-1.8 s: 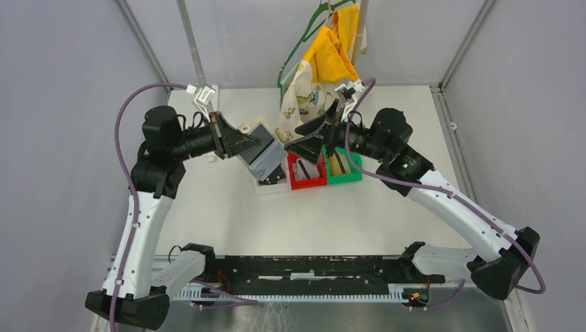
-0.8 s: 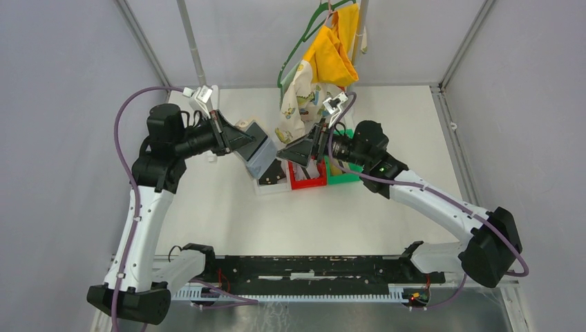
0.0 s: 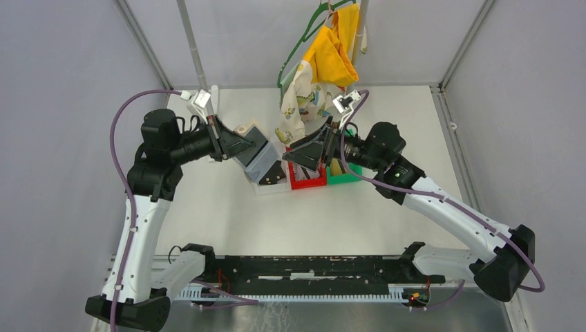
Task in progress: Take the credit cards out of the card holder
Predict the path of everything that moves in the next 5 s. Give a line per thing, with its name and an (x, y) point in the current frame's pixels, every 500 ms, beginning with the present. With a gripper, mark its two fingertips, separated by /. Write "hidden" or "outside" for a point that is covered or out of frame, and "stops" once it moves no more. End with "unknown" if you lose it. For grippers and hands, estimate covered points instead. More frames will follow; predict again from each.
black credit card: (251, 145) (255, 143) (256, 142) (255, 145) (255, 145) (257, 146) (260, 148) (263, 150) (264, 152) (264, 151) (268, 156)
robot's right gripper: (283, 154)/(290, 145) (270, 167)/(272, 162) (261, 160)/(262, 158) (259, 155)/(259, 153) (258, 151)/(258, 151) (261, 153)/(261, 153) (264, 153)/(264, 153) (269, 158)/(269, 158) (274, 159)/(272, 157) (276, 153)/(275, 152) (280, 156)/(280, 156)

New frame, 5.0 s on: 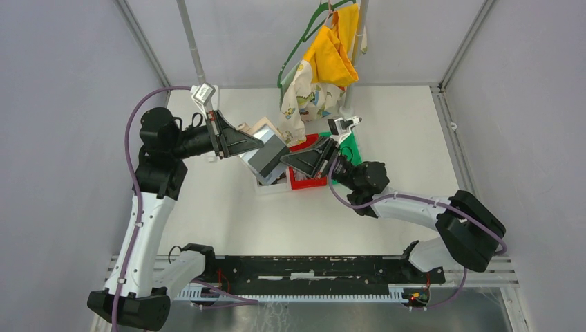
beige card holder with clear sleeves: (264, 149) (264, 147) (264, 145) (259, 138) (256, 151) (257, 164) (256, 167) (255, 170) (257, 175) (259, 181) (259, 182)
black credit card: (268, 156) (266, 153) (266, 151) (285, 162) (287, 167) (280, 171) hidden hidden hidden hidden hidden
robot's left gripper: (263, 142)/(263, 142) (262, 141)/(262, 141) (262, 137)/(262, 137) (260, 129)/(260, 129) (253, 144)/(253, 144) (252, 156)/(252, 156) (251, 161)/(251, 161) (251, 164)/(251, 164) (253, 171)/(253, 171) (253, 176)/(253, 176) (253, 177)/(253, 177)
robot's right gripper: (281, 156)/(281, 156) (276, 154)/(275, 154) (273, 153)/(273, 153) (289, 163)/(289, 163) (290, 158)/(290, 158) (273, 162)/(273, 162) (269, 165)/(271, 164) (272, 170)/(289, 160) (294, 170)/(308, 144) (282, 196)/(280, 163) (262, 194)/(258, 177)

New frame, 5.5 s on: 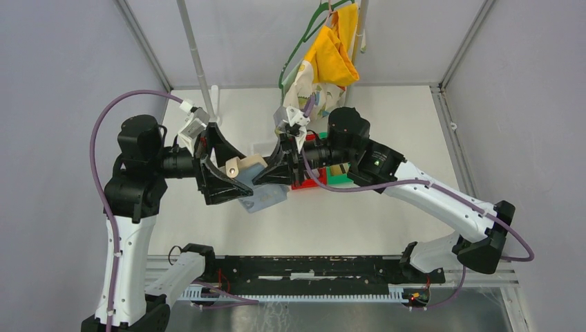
beige card holder with clear sleeves: (258, 183) (258, 174) (259, 165) (262, 154) (263, 144) stops
robot's left gripper: (254, 164)/(253, 189) (252, 170)/(254, 188) (253, 166)/(253, 166) (257, 145)/(257, 145) stops
robot's right gripper: (253, 177)/(253, 177) (259, 162)/(259, 162) (262, 169)/(261, 162) (285, 188)/(278, 175) (281, 178)/(280, 168) (281, 171)/(281, 163) (283, 174)/(283, 164) (280, 168)/(281, 157) (284, 164)/(284, 154) (282, 159)/(284, 148) (281, 152)/(282, 136)

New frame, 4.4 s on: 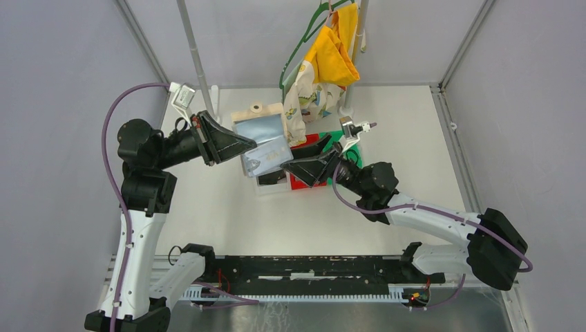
beige card holder with clear sleeves: (262, 140) (262, 142) (262, 144) (271, 176) (295, 212) (302, 222) (301, 220) (300, 214) (291, 209) (272, 220) (263, 219)
robot's left gripper: (256, 142)/(256, 142) (256, 144)/(256, 144) (256, 145)/(256, 145) (253, 139)/(255, 143) (252, 153)/(253, 156) (246, 193)/(247, 199) (246, 186)/(248, 192) (246, 183)/(248, 189) (247, 189)/(248, 195) (251, 205)/(251, 216) (251, 214)/(251, 214)
robot's right gripper: (282, 162)/(283, 151) (286, 152)/(287, 138) (273, 152)/(272, 137) (274, 153)/(273, 149) (270, 161)/(270, 160) (309, 230)/(320, 204) (307, 250)/(308, 222) (296, 232)/(296, 226) (290, 213)/(290, 213) (274, 209)/(274, 209) (261, 211)/(261, 211)

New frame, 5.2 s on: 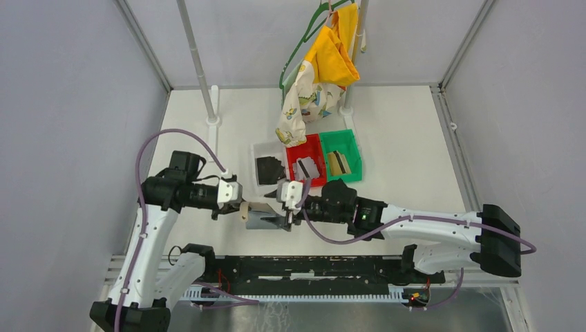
beige card holder with clear sleeves: (263, 216) (268, 199) (270, 193) (270, 190) (265, 186) (265, 186) (268, 194) (270, 199) (271, 203) (275, 193) (274, 184)
robot's left gripper: (252, 208)/(252, 208) (253, 186)/(253, 186) (253, 186)/(253, 186) (253, 185)/(253, 185) (253, 185)/(253, 185) (253, 188)/(253, 188) (253, 186)/(253, 188) (253, 178)/(253, 193) (254, 169)/(253, 201) (255, 175)/(249, 209) (253, 181)/(253, 216)
robot's right gripper: (261, 217)/(265, 195) (288, 214)/(291, 181) (283, 215)/(285, 180) (282, 204)/(288, 170) (266, 196)/(275, 162) (258, 194)/(261, 163) (258, 191)/(258, 185) (263, 197)/(263, 191) (263, 203)/(262, 197) (271, 185)/(271, 180) (260, 182)/(261, 176)

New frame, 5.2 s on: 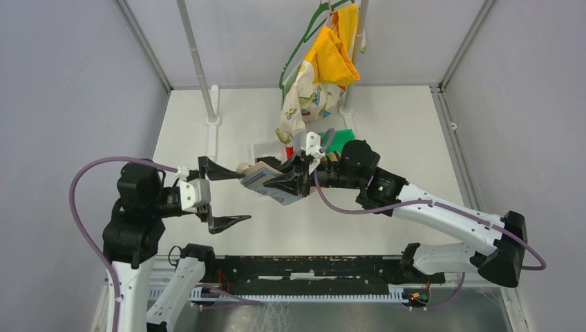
beige card holder with clear sleeves: (271, 183) (267, 186) (264, 189) (265, 186) (264, 183) (266, 169) (266, 162) (265, 159) (266, 156) (268, 154) (263, 150)
robot's left gripper: (246, 175)/(252, 212) (252, 171)/(256, 204) (256, 182)/(256, 204) (257, 192)/(257, 194) (258, 182)/(258, 185) (259, 170)/(260, 172) (262, 159)/(263, 160) stops
robot's right gripper: (264, 182)/(264, 177) (270, 188)/(270, 182) (256, 187)/(256, 182) (254, 184)/(254, 178) (252, 180)/(252, 176) (281, 159)/(287, 132) (275, 180)/(276, 168) (272, 174)/(270, 166) (268, 167)/(266, 160) (274, 171)/(273, 164) (270, 164)/(268, 160)

